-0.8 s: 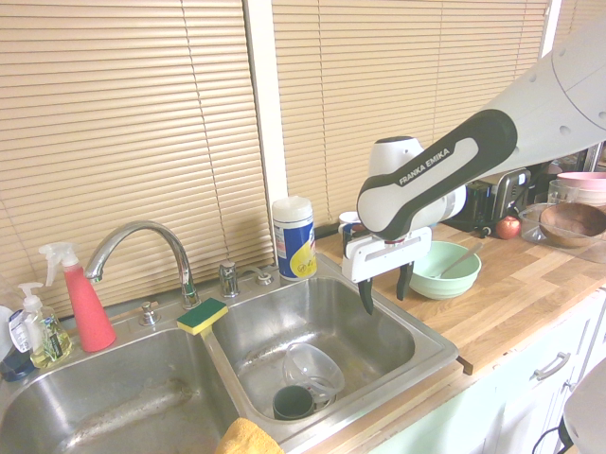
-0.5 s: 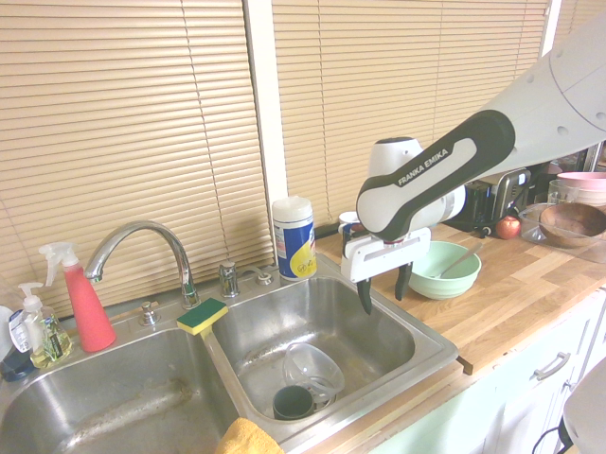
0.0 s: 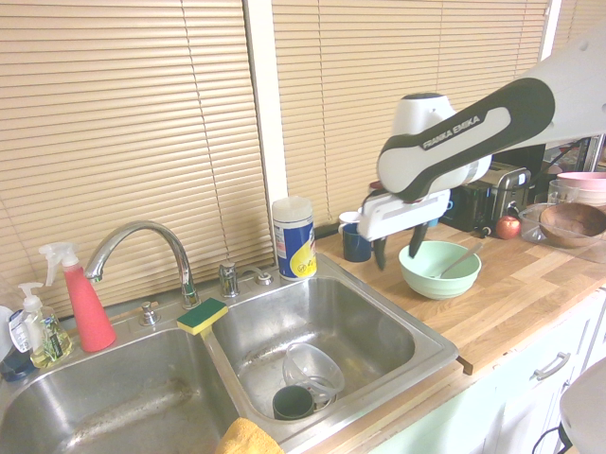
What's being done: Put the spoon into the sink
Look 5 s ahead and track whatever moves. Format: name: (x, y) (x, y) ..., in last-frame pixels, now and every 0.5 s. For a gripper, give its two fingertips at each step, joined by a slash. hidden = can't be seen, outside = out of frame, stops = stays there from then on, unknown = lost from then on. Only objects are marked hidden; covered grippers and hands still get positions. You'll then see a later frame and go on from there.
metal spoon: (454, 265) (454, 265) (454, 265) (454, 265) (454, 265) (454, 265) (455, 265) (455, 264) (448, 250) (447, 232) (416, 232)
robot gripper: (382, 270)/(412, 257) (402, 265)/(426, 253) (422, 261)/(440, 248) (432, 270)/(444, 255) (442, 273)/(451, 256) (445, 273)/(452, 260) (450, 274)/(455, 265) (457, 276)/(460, 273) (452, 264)/(454, 261) (451, 247)/(454, 244) (418, 245)/(421, 243)

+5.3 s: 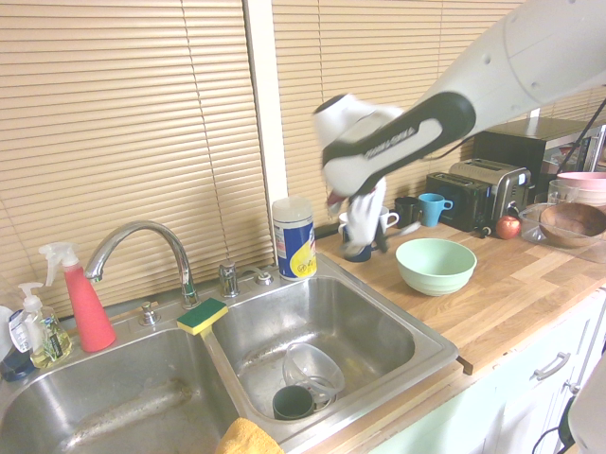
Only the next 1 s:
metal spoon: (381, 239) (338, 295) (328, 341)
robot gripper: (383, 253)/(385, 250) (344, 307)/(347, 304) (334, 352)/(337, 349)

